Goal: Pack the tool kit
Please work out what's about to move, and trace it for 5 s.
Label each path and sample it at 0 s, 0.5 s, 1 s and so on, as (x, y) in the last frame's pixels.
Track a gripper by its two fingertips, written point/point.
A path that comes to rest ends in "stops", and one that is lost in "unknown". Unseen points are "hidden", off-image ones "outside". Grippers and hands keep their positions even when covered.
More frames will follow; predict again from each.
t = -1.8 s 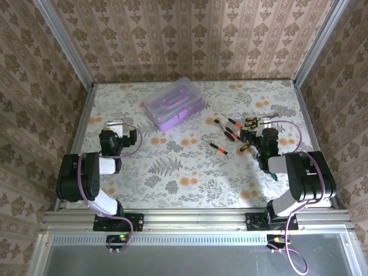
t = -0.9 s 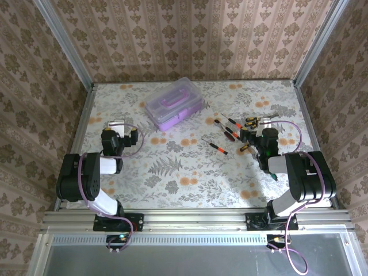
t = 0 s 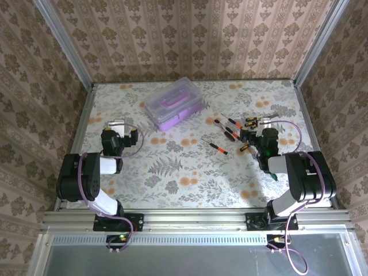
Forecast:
purple toolbox with clear lid: (174, 105) (174, 105) (174, 105) (174, 105) (174, 105) (173, 105) (171, 113) (170, 131) (171, 140) stops
robot's left gripper: (113, 128)/(133, 129) (112, 130)/(132, 130) (86, 110)/(108, 100) (105, 106)/(123, 96) (142, 78)/(160, 81) (159, 92)/(174, 98) (153, 104)/(167, 108) (153, 129)/(171, 131) (149, 120)/(169, 122) (151, 121)/(169, 121) (156, 126)/(173, 128)
robot's right gripper: (245, 128)/(265, 128) (245, 128)/(265, 128) (257, 100)/(276, 109) (234, 132)/(249, 141) (225, 123)/(242, 130) (224, 126)/(241, 133) (223, 126)/(240, 132) (219, 135)/(235, 140) (218, 138)/(235, 144) (207, 140)/(221, 145) (199, 138)/(212, 143)

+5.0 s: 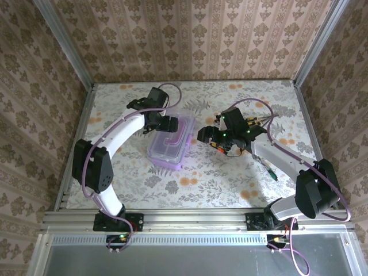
purple toolbox with clear lid: (171, 140) (171, 140) (170, 140) (170, 139) (169, 138) (170, 135) (170, 132) stops
robot's right gripper: (199, 138)/(212, 143) (198, 138)/(211, 145) (197, 139)/(211, 145) (189, 134)/(201, 140) (189, 133)/(198, 141) (187, 134)/(194, 143) (186, 130)/(191, 139) (188, 125)/(191, 135) (187, 125)/(191, 135) (186, 126)/(189, 136) (184, 126)/(186, 136)

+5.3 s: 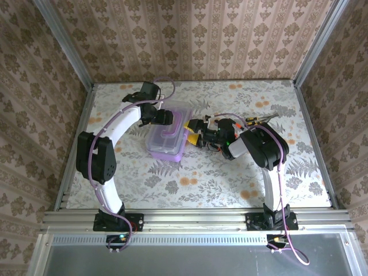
purple toolbox with clear lid: (170, 131) (171, 130) (173, 127) (174, 125) (174, 126) (173, 129) (170, 137) (170, 138) (170, 138) stops
robot's left gripper: (156, 121)/(169, 122) (156, 121)/(170, 122) (159, 118)/(172, 118) (159, 115)/(173, 116) (159, 114)/(173, 115) (157, 122)/(171, 123) (148, 134)/(167, 134) (152, 135)/(170, 136) (153, 136)/(169, 136) (155, 139)/(169, 138) (153, 141)/(166, 137)
robot's right gripper: (184, 126)/(186, 136) (184, 125)/(187, 135) (188, 118)/(190, 130) (194, 113)/(195, 125) (201, 105)/(200, 115) (205, 118)/(210, 126) (215, 133)/(226, 139) (214, 143)/(225, 150) (211, 143)/(221, 149) (207, 140)/(217, 147) (191, 134)/(201, 141)

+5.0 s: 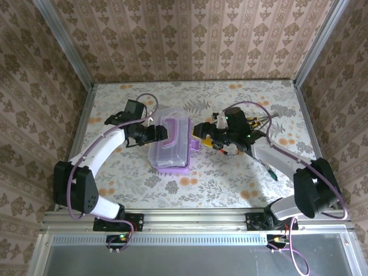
robot's left gripper: (153, 141)/(166, 137) (153, 141)/(165, 137) (153, 141)/(164, 137) (154, 140)/(165, 136) (153, 139)/(167, 133) (137, 133)/(151, 126) (135, 153)/(156, 157) (152, 147)/(173, 159) (153, 148)/(175, 157) (155, 149)/(176, 158) (152, 149)/(170, 153)
robot's right gripper: (192, 134)/(201, 141) (177, 129)/(186, 136) (176, 129)/(186, 136) (177, 130)/(187, 137) (175, 131)/(184, 138) (167, 127)/(177, 134) (165, 126)/(175, 133) (165, 125)/(175, 133) (166, 125)/(176, 133) (164, 122)/(173, 130) (163, 121)/(171, 130)

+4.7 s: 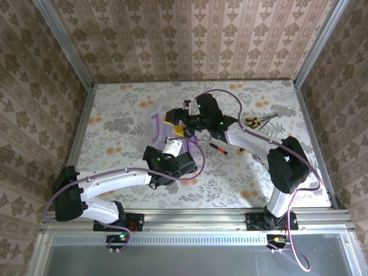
purple toolbox with clear lid: (168, 136) (169, 137) (168, 137) (168, 137) (166, 138) (163, 138) (159, 140) (158, 142) stops
robot's left gripper: (152, 149)/(173, 157) (150, 149)/(164, 153) (147, 151)/(160, 154) (140, 152)/(155, 156) (140, 152)/(154, 155) (128, 153)/(143, 152) (121, 160)/(135, 154) (115, 166)/(131, 155) (113, 159)/(130, 147) (123, 125)/(142, 117) (131, 117)/(148, 111)
robot's right gripper: (163, 121)/(171, 130) (163, 122)/(171, 131) (168, 120)/(176, 129) (192, 130)/(203, 136) (189, 144)/(197, 148) (190, 146)/(195, 149) (188, 146)/(193, 148) (187, 150)/(192, 152) (186, 151)/(192, 154) (193, 138)/(203, 142) (215, 123)/(227, 126)

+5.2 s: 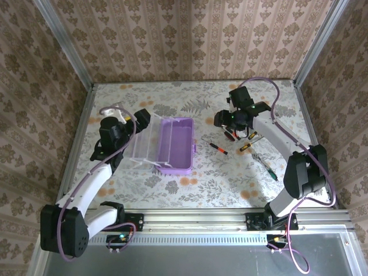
hand tool with dark red and black handle: (225, 131) (225, 131) (225, 131) (225, 131) (225, 131) (223, 131) (219, 132) (213, 129) (203, 132) (190, 137) (178, 142)
robot's left gripper: (131, 118)/(146, 111) (132, 111)/(146, 104) (139, 113)/(151, 106) (144, 114)/(154, 107) (145, 114)/(155, 107) (145, 113)/(155, 106) (145, 114)/(155, 106) (144, 113)/(155, 106) (127, 116)/(142, 107) (115, 120)/(132, 110) (115, 119)/(132, 108)
robot's right gripper: (217, 122)/(229, 124) (221, 127)/(229, 128) (221, 129)/(227, 130) (219, 126)/(225, 126) (217, 127)/(222, 127) (217, 126)/(222, 126) (216, 128)/(218, 128) (211, 126)/(213, 126) (191, 127)/(193, 127) (178, 132)/(179, 133) (176, 137)/(178, 137)

